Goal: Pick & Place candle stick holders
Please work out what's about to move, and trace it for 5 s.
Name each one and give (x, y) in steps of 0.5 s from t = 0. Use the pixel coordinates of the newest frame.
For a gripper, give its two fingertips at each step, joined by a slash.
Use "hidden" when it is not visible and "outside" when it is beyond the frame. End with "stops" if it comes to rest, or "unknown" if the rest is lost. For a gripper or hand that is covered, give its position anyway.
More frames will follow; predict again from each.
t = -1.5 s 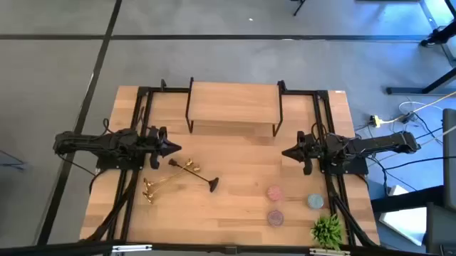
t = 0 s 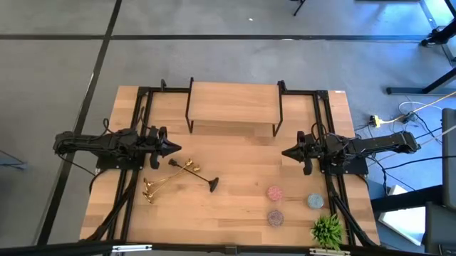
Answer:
robot's left gripper: (182, 149)/(182, 149) (182, 149)/(182, 149) (182, 149)/(182, 149) (182, 149)/(182, 149) (182, 149)/(182, 149) (182, 149)/(182, 149) (182, 149)/(182, 149) (182, 149)/(182, 149) (182, 149)/(182, 149) (182, 148)/(182, 148) (175, 122)/(175, 122)

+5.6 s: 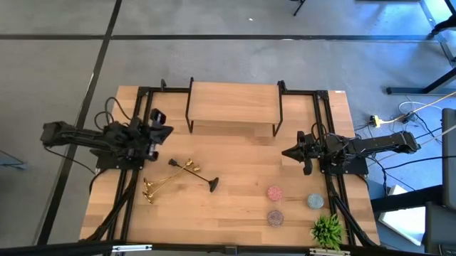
robot's left gripper: (176, 128)/(176, 128) (203, 116)/(203, 116) (220, 114)/(220, 114) (224, 127)/(224, 127) (221, 132)/(221, 132) stops
robot's right gripper: (282, 153)/(282, 153) (282, 153)/(282, 153) (285, 165)/(285, 165) stops

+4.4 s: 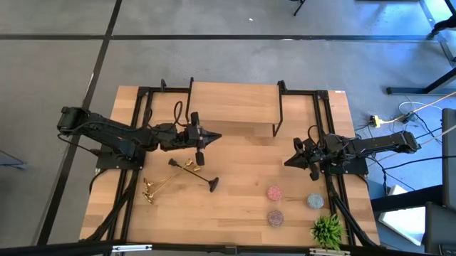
robot's left gripper: (222, 135)/(222, 135) (222, 135)/(222, 135) (211, 115)/(211, 115) (211, 117)/(211, 117) (212, 114)/(212, 114) (212, 114)/(212, 114) (213, 115)/(213, 115) stops
robot's right gripper: (284, 164)/(284, 164) (284, 164)/(284, 164) (284, 164)/(284, 164) (282, 149)/(282, 149) (292, 134)/(292, 134) (287, 155)/(285, 148) (279, 182)/(276, 170) (282, 194)/(280, 182) (277, 195)/(275, 183) (270, 199)/(266, 186) (269, 198)/(265, 183)

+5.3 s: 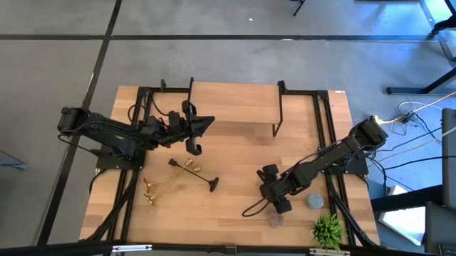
robot's right gripper: (269, 200)/(264, 185) (268, 201)/(264, 186) (268, 200)/(263, 186) (266, 202)/(261, 188) (266, 202)/(261, 187) (266, 198)/(261, 184) (263, 195)/(260, 181) (262, 195)/(259, 181) (261, 194)/(258, 180) (259, 187)/(258, 173) (254, 175)/(254, 159)

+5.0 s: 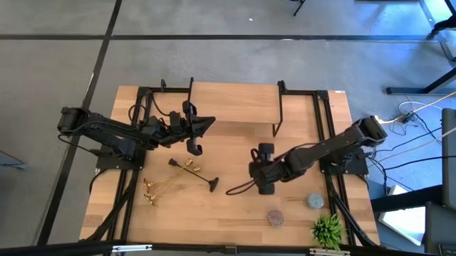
robot's right gripper: (254, 175)/(254, 159) (251, 141)/(253, 125) (260, 103)/(267, 89) (261, 105)/(268, 94) (258, 108)/(266, 98) (256, 102)/(265, 93) stops

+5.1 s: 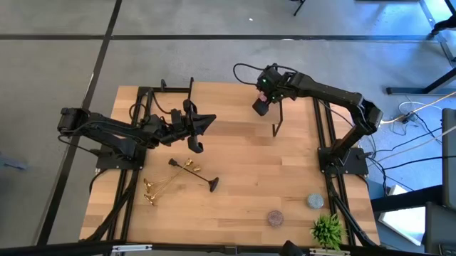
robot's left gripper: (215, 116)/(216, 116) (215, 116)/(215, 116) (215, 116)/(216, 116) (215, 116)/(215, 116) (216, 119)/(216, 120) (216, 119)/(216, 120) (217, 120)/(217, 120) (223, 142)/(223, 143) (210, 159)/(210, 159) (188, 175)/(188, 175) (174, 170)/(175, 170)
robot's right gripper: (257, 104)/(267, 94) (256, 107)/(265, 96) (254, 103)/(264, 93) (244, 108)/(251, 96) (250, 155)/(251, 139) (261, 184)/(260, 166) (257, 200)/(254, 183) (255, 200)/(251, 184) (254, 203)/(249, 187) (250, 200)/(246, 183) (254, 195)/(254, 178)

